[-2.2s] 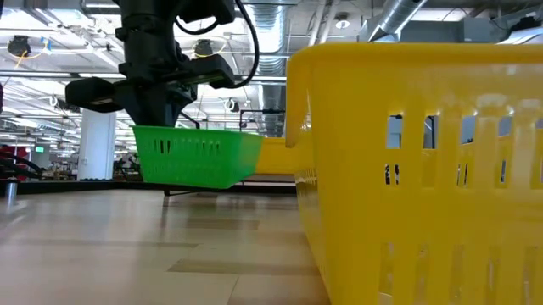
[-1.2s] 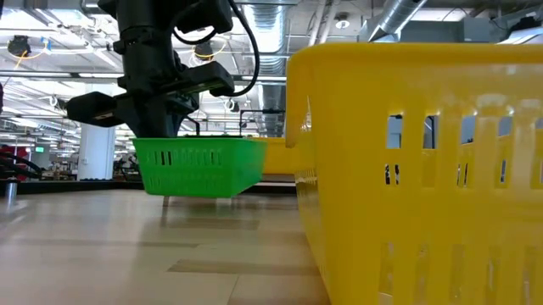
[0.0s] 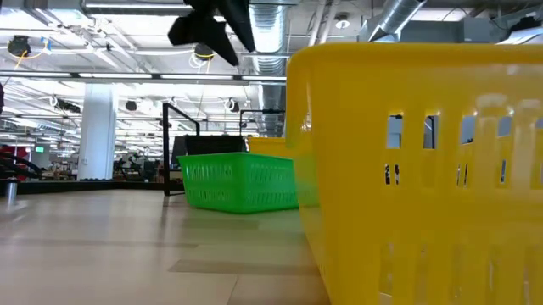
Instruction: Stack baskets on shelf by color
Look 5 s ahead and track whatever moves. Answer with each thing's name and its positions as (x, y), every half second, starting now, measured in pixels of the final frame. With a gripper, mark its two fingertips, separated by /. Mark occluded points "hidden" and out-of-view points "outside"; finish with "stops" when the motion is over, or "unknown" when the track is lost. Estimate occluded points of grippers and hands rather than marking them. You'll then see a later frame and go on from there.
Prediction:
green plastic basket: (243, 182) (243, 182) (243, 182) (243, 182) (254, 183) (256, 183) (261, 183) (272, 184) (280, 114) (282, 2) (284, 5)
robot's left gripper: (237, 63)/(251, 50) (243, 16)/(253, 7) (213, 55)/(223, 51) (196, 134)/(204, 137) (205, 146)/(215, 149) (227, 140)/(243, 141) (231, 160)/(249, 160) (248, 179)/(260, 178) (293, 85)/(293, 85) outside outside
robot's right gripper: (419, 6)/(419, 6) (444, 15)/(444, 15) (453, 9)/(453, 9) outside outside outside outside outside outside outside outside

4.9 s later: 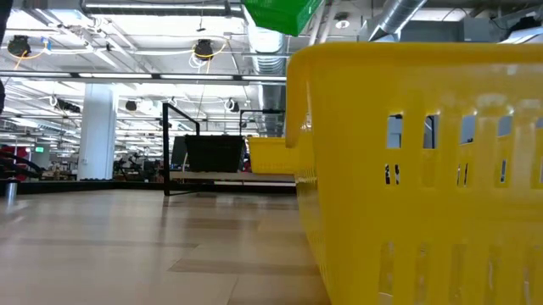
green plastic basket: (283, 4) (287, 7) (292, 5) (296, 5) (304, 5) (313, 4) (315, 2) (326, 8) (334, 48) (310, 71) (317, 86)
robot's left gripper: outside outside outside outside outside outside (274, 3)/(276, 1) (207, 23)/(207, 23) (173, 12)/(173, 12) (146, 35)/(146, 35) (143, 41)/(143, 41)
robot's right gripper: outside outside outside outside outside outside outside outside (356, 47)/(356, 47) (333, 63)/(333, 63) (336, 70)/(336, 70)

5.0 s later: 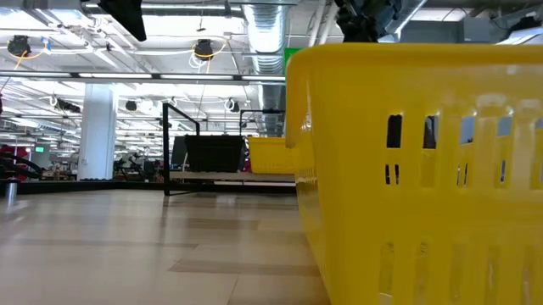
robot's left gripper: (143, 41)/(143, 41) (152, 39)/(152, 39) (164, 36)/(164, 36) (167, 38)/(167, 38) stops
robot's right gripper: (336, 70)/(336, 70) (354, 80)/(354, 80) (351, 88)/(351, 88) (342, 120)/(342, 120) (345, 123)/(345, 123) (345, 122)/(345, 122) (342, 105)/(342, 105) (346, 111)/(346, 111) (343, 109)/(343, 109) (350, 109)/(350, 109) (344, 107)/(344, 107)

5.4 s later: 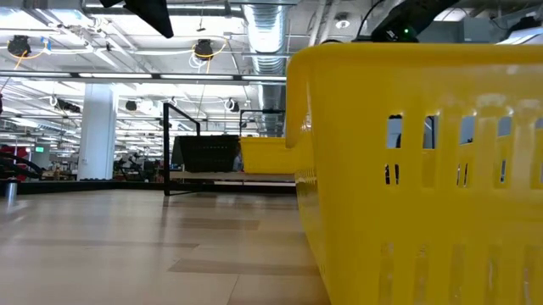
robot's right gripper: (352, 127)/(352, 127) (351, 129)/(351, 129) (348, 126)/(348, 126) (348, 116)/(348, 116) (353, 119)/(353, 119) (353, 113)/(353, 113) (355, 109)/(355, 109) (351, 110)/(351, 110) (349, 108)/(349, 108) (355, 111)/(355, 111) (337, 132)/(337, 132)

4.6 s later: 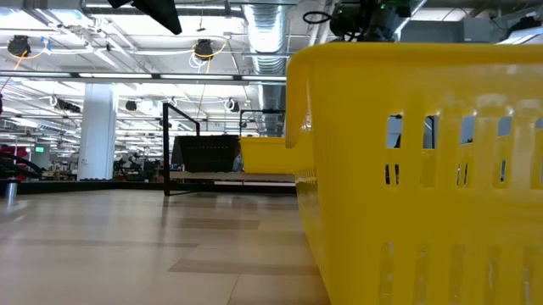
black plastic basket: (209, 153) (204, 153) (200, 153) stops
yellow plastic basket: (269, 156) (264, 156) (260, 155) (255, 155) stops
robot's right gripper: (352, 112)/(352, 112) (337, 133)/(337, 133) (336, 133)/(344, 136) (318, 96)/(330, 103) (321, 108)/(321, 108) (310, 135)/(310, 135) (313, 116)/(313, 116) (312, 126)/(312, 126) (309, 125)/(309, 125) (301, 134)/(301, 134) (302, 151)/(302, 151)

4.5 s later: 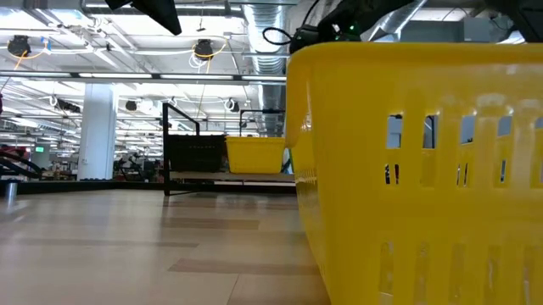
robot's left gripper: (179, 34)/(179, 34) (179, 34)/(179, 34) (179, 34)/(179, 34) (179, 34)/(179, 34) (179, 34)/(179, 34) (179, 34)/(179, 34) (179, 34)/(179, 34) (168, 40)/(168, 40) stops
robot's right gripper: (301, 134)/(301, 134) (302, 151)/(302, 151) (309, 153)/(309, 153) (309, 140)/(309, 140) (328, 146)/(328, 146) (341, 156)/(341, 156) (332, 146)/(332, 146) (338, 81)/(338, 81) outside outside outside

